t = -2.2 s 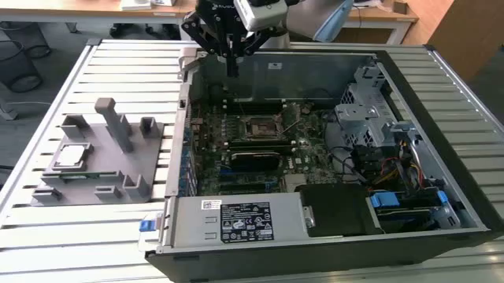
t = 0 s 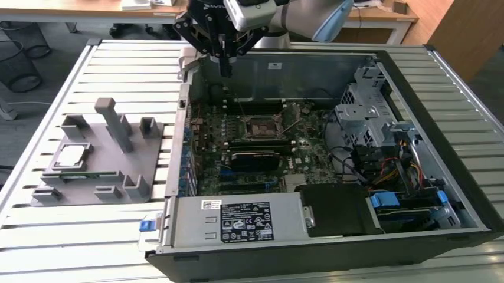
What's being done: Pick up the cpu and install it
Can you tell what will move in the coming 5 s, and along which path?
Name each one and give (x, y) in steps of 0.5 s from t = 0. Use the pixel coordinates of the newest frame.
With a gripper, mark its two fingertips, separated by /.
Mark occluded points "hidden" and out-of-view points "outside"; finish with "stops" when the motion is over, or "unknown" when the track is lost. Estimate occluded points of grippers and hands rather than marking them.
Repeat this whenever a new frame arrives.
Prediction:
gripper: (226, 87)/(225, 87) (223, 87)/(223, 87) (220, 87)/(219, 87) (217, 87)/(216, 87) (213, 87)/(213, 87) (210, 87)/(210, 87) (207, 87)/(206, 87) (200, 88)/(200, 88) (196, 90)/(196, 90) stops

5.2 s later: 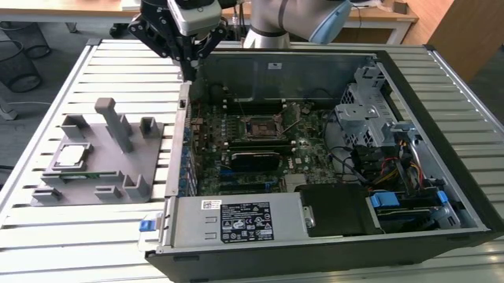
gripper: (192, 91)/(192, 91) (191, 92)/(190, 92) (188, 92)/(187, 92) (184, 93)/(184, 93) (181, 93)/(180, 93) (177, 94)/(176, 94) (172, 95)/(171, 95) (167, 96)/(167, 96) (165, 98)/(165, 98) (164, 100)/(164, 100) (163, 102)/(162, 102)

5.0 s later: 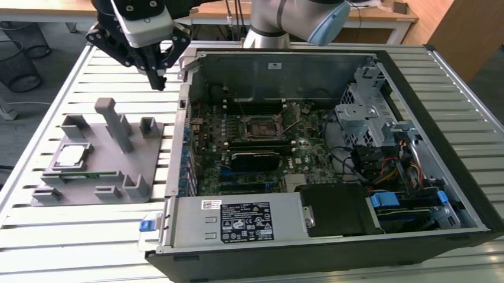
gripper: (163, 102)/(162, 102) (159, 104)/(159, 104) (153, 107)/(153, 107) (148, 109)/(147, 109) (138, 109)/(138, 109) (126, 107)/(125, 107) (112, 107)/(112, 107) (101, 107)/(100, 107) (93, 105)/(93, 105) (83, 108)/(82, 108) (77, 111)/(77, 111)

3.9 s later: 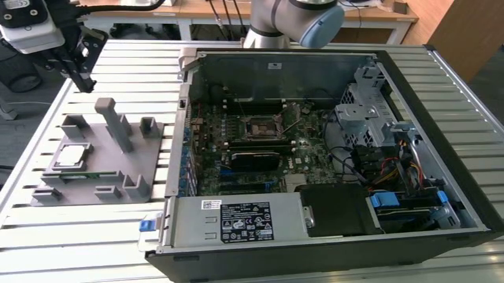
gripper: (95, 105)/(95, 105) (84, 107)/(84, 107) (78, 111)/(78, 111) (76, 114)/(75, 114) (73, 118)/(73, 118) (68, 120)/(67, 120) (63, 122)/(63, 122) (58, 123)/(58, 123) (52, 124)/(52, 124) (47, 125)/(47, 125) (44, 126)/(43, 126)

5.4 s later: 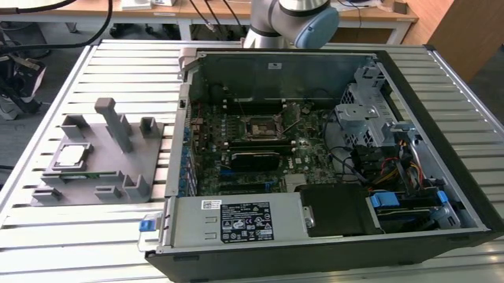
gripper: (42, 126)/(41, 126) (40, 127)/(40, 127) (39, 128)/(39, 128) (41, 130)/(40, 130) (44, 132)/(43, 132) (46, 134)/(46, 134) (54, 136)/(41, 137) (61, 139)/(38, 140) (68, 141)/(35, 142) (70, 144)/(37, 145) (73, 146)/(40, 147)

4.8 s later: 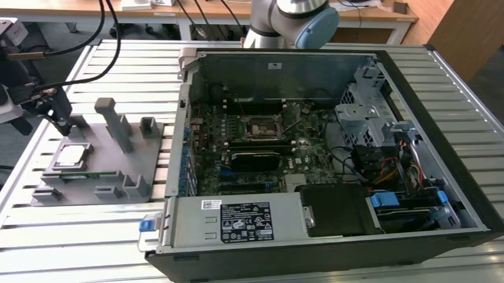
gripper: (72, 145)/(39, 146) (73, 147)/(41, 148) (76, 148)/(41, 150) (78, 151)/(43, 152) (80, 153)/(45, 154) (81, 154)/(46, 155) (82, 156)/(48, 157) (84, 156)/(50, 157) (85, 157)/(51, 159) stops

